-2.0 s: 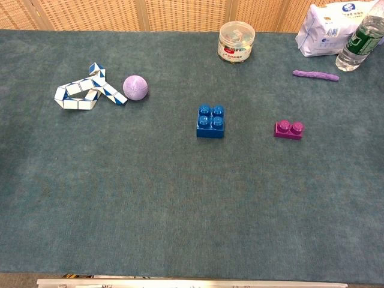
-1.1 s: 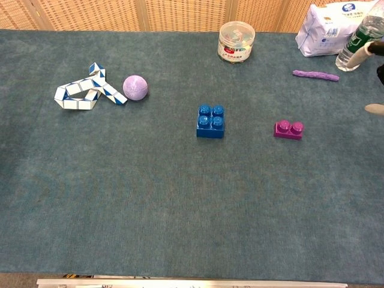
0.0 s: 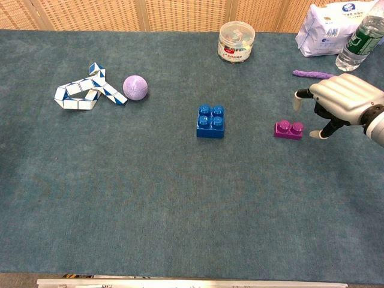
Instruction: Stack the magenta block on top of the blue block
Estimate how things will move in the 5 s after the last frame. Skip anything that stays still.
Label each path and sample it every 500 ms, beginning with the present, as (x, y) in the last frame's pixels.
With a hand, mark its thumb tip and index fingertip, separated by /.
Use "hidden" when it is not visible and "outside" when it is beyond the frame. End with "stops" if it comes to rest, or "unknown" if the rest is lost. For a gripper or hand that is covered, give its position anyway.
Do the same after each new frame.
magenta block: (289, 130) (289, 130) (288, 131) (287, 132) (287, 131) (289, 130) (278, 116) (256, 103) (236, 98) (224, 99) (218, 101)
white robot hand: (311, 134)/(297, 109) (298, 137)/(285, 115) (295, 139)/(283, 118) (291, 139)/(282, 122) (293, 138)/(284, 123) (293, 136)/(285, 122) (283, 123)/(274, 107) (261, 110)/(253, 94) (240, 105)/(232, 88) (229, 106)/(220, 89) (223, 108)/(216, 92)

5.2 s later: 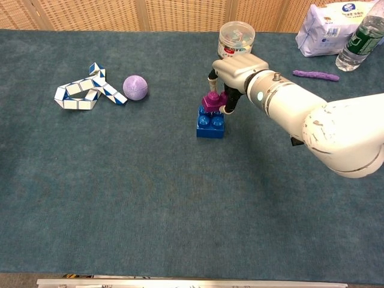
magenta block: (216, 101) (215, 106) (214, 107) (214, 103) (212, 107) stops
white robot hand: (221, 109)/(214, 92) (220, 113)/(214, 97) (218, 114)/(211, 98) (218, 110)/(212, 94) (217, 113)/(209, 98) (214, 112)/(206, 97) (214, 109)/(205, 93) (215, 116)/(194, 82) (217, 129)/(192, 90) (214, 135)/(188, 88) (210, 139)/(187, 90)

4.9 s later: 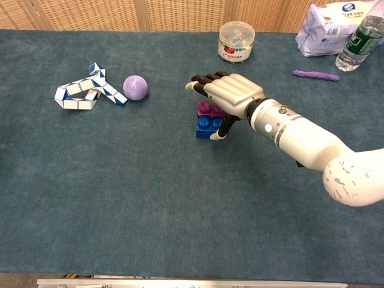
white robot hand: (211, 137)/(187, 88) (208, 144)/(187, 96) (207, 145)/(187, 97) (205, 146)/(185, 95) (206, 145)/(188, 94) (208, 145)/(189, 94) (205, 144)/(189, 94) (206, 144)/(191, 93) (204, 144)/(188, 92) stops

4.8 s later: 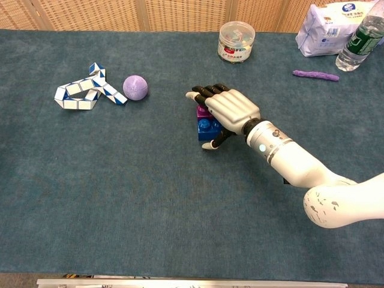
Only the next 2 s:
white robot hand: (203, 146)/(187, 95) (203, 138)/(190, 84) (245, 115)/(233, 51) (326, 93)/(313, 44) (383, 105)/(379, 56)

